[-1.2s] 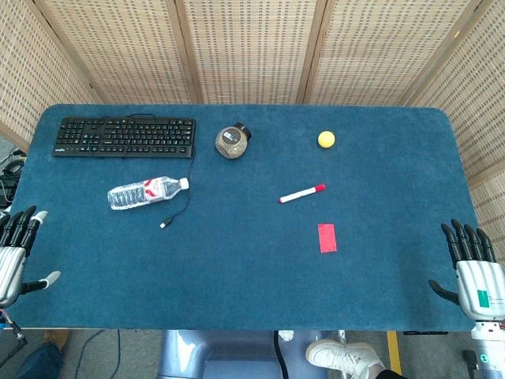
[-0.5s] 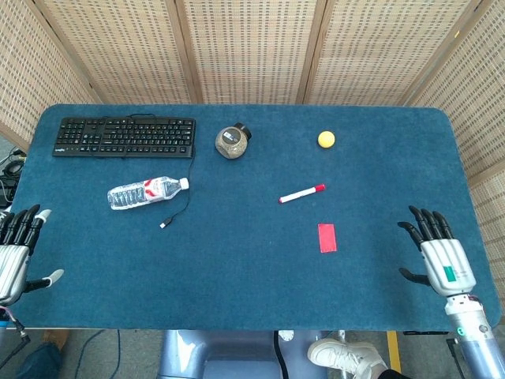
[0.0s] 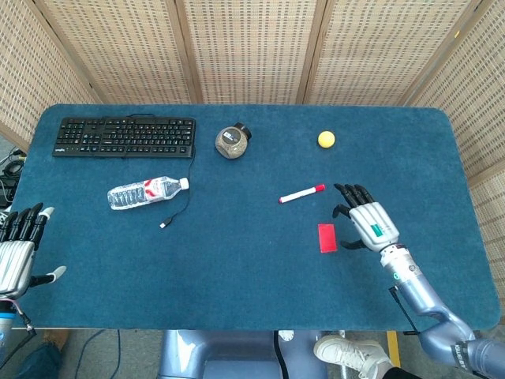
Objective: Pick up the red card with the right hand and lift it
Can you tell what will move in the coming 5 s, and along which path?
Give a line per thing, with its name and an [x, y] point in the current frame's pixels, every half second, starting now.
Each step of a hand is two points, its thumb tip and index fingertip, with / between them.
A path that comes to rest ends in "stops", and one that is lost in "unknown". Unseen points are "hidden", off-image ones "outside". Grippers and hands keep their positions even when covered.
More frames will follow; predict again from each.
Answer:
right robot hand: [342, 243]/[334, 216] [329, 251]/[323, 231] [326, 254]/[320, 237] [326, 252]/[320, 236] [326, 243]/[321, 227] [324, 244]/[320, 229] [322, 253]/[317, 239] [322, 251]/[318, 240] [322, 247]/[320, 242] [323, 245]/[321, 241] [328, 235]/[326, 231]

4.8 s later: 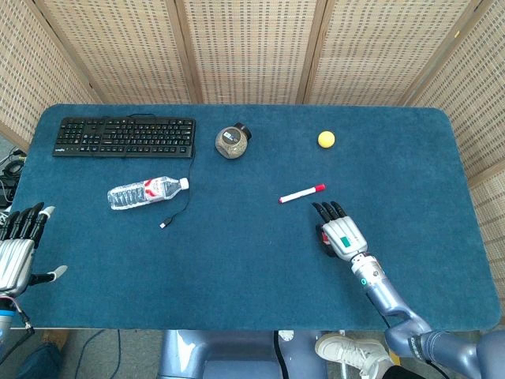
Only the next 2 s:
red card: [329, 238] [332, 222] [342, 190] [304, 208] [256, 243]
right robot hand: [324, 244]/[321, 240] [335, 222]/[333, 218] [344, 188]/[343, 183] [306, 208]/[305, 205] [260, 240]/[256, 236]

